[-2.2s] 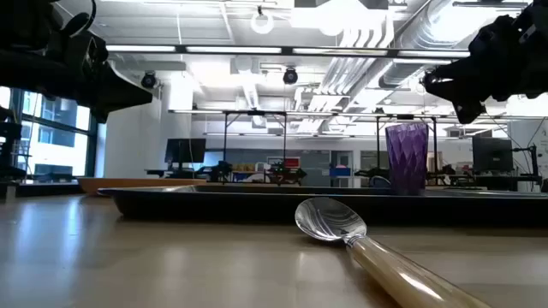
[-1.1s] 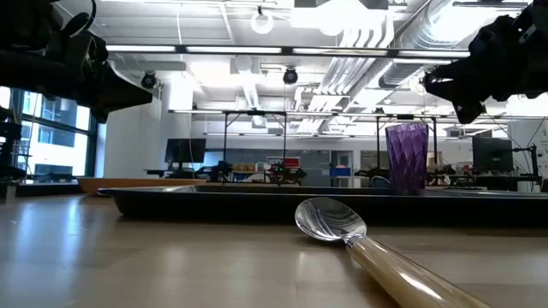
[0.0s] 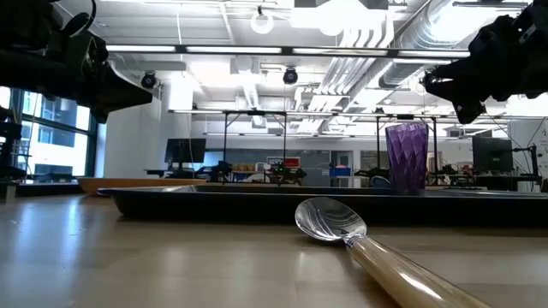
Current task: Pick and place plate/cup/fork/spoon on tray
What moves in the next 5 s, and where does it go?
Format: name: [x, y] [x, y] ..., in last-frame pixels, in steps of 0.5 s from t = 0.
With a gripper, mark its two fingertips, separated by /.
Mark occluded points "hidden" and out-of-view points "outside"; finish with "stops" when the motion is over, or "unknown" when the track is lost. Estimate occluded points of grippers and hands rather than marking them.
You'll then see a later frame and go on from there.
robot's left gripper: [152, 99]/[152, 98] [152, 99]/[152, 98] [152, 99]/[152, 98] [152, 99]/[152, 98] [152, 99]/[152, 97] [152, 100]/[152, 97] [152, 100]/[152, 97] [154, 88]/[155, 77] [156, 39]/[157, 28] [166, 69]/[170, 63] [156, 100]/[156, 97]

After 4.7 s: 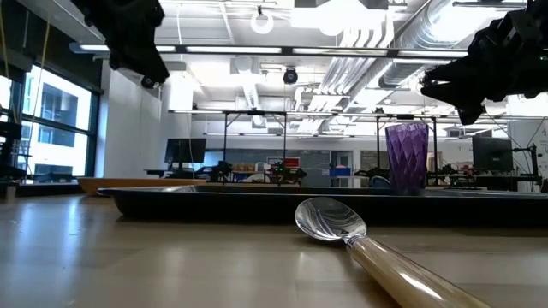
round wooden plate: [141, 186] [141, 186] [141, 186] [141, 186] [141, 186] [140, 185] [139, 184] [143, 180] [168, 158] [214, 130] [265, 99]
robot's left gripper: [165, 83]/[168, 79] [150, 111]/[149, 109] [151, 145]/[152, 145] [149, 168]/[152, 169] [151, 169]/[153, 171] [153, 187]/[154, 189] [152, 192]/[152, 192] [153, 181]/[153, 181] [177, 152]/[177, 152] [212, 117]/[212, 117] [243, 93]/[243, 93]

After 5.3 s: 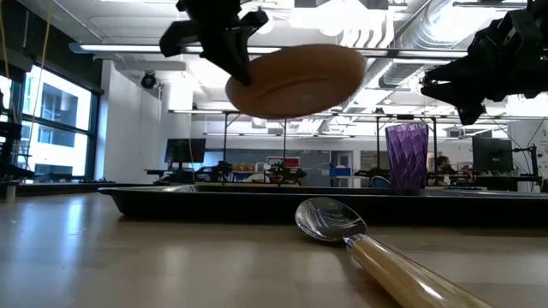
round wooden plate: [296, 81] [300, 117] [303, 154] [307, 164] [311, 168] [313, 173] [313, 179] [313, 185] stops
robot's left gripper: [251, 83]/[251, 83] [247, 107]/[247, 107] [245, 159]/[245, 159] [262, 160]/[262, 160] [260, 162]/[260, 162] [256, 181]/[253, 182] [254, 179]/[250, 180] [263, 176]/[253, 179] [242, 151]/[231, 151] [236, 89]/[232, 84] [208, 44]/[207, 38]
robot's right gripper: [428, 75]/[422, 89] [428, 73]/[422, 88] [427, 74]/[421, 89] [427, 76]/[421, 91] [427, 76]/[421, 90] [427, 75]/[421, 90] [427, 75]/[421, 90] [427, 75]/[421, 90] [427, 68]/[420, 83] [431, 26]/[423, 47] [439, 8]/[431, 28]

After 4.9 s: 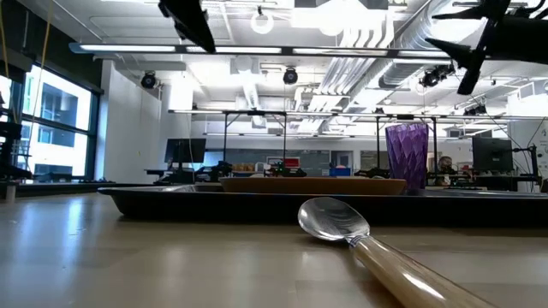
purple faceted cup: [408, 158] [408, 158] [408, 158] [408, 158] [408, 158] [408, 158] [408, 158] [408, 158] [410, 158] [415, 151] [411, 134]
robot's left gripper: [214, 50]/[212, 44] [181, 34]/[180, 28] [162, 58]/[163, 54] [165, 61]/[166, 57] stops
robot's right gripper: [435, 16]/[428, 36] outside [418, 1]/[424, 14] [406, 33]/[417, 42] [389, 73]/[400, 79] [384, 109]/[395, 112] [382, 128]/[393, 130] [384, 139]/[394, 141] [391, 140]/[392, 140] [397, 131]/[397, 131] [397, 103]/[397, 103]

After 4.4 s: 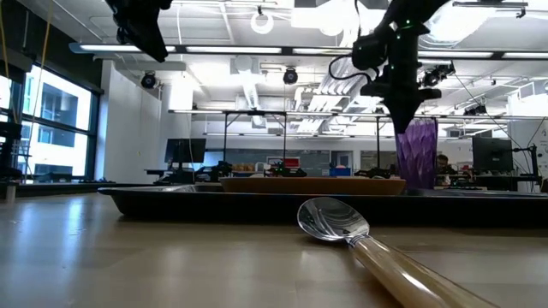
purple faceted cup: [416, 155] [412, 137] [408, 120] [408, 113] [405, 122] [401, 135] [401, 143] [402, 148] [403, 152] stops
robot's right gripper: [396, 135]/[396, 135] [398, 109]/[398, 109] [395, 91]/[395, 91] [400, 79]/[400, 79] [403, 84]/[403, 84] [394, 106]/[394, 106] [390, 110]/[390, 110] [388, 118]/[388, 118] [390, 124]/[390, 124] [386, 123]/[389, 125] [374, 99]/[379, 102]

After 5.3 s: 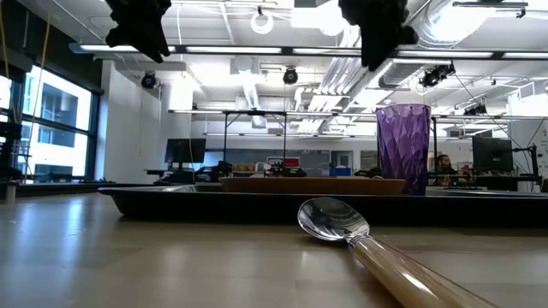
robot's left gripper: [162, 62]/[168, 56] [162, 62]/[168, 56] [170, 73]/[177, 66] [189, 107]/[198, 104] [203, 143]/[213, 141] [211, 165]/[222, 163] [212, 177]/[223, 176] [216, 186]/[228, 185] [217, 187]/[228, 186] [200, 180]/[211, 180] [197, 118]/[207, 113]
robot's right gripper: [362, 68]/[368, 73] [363, 34]/[371, 42] [375, 25]/[385, 33] [387, 46]/[395, 51] [395, 29]/[403, 35] stops

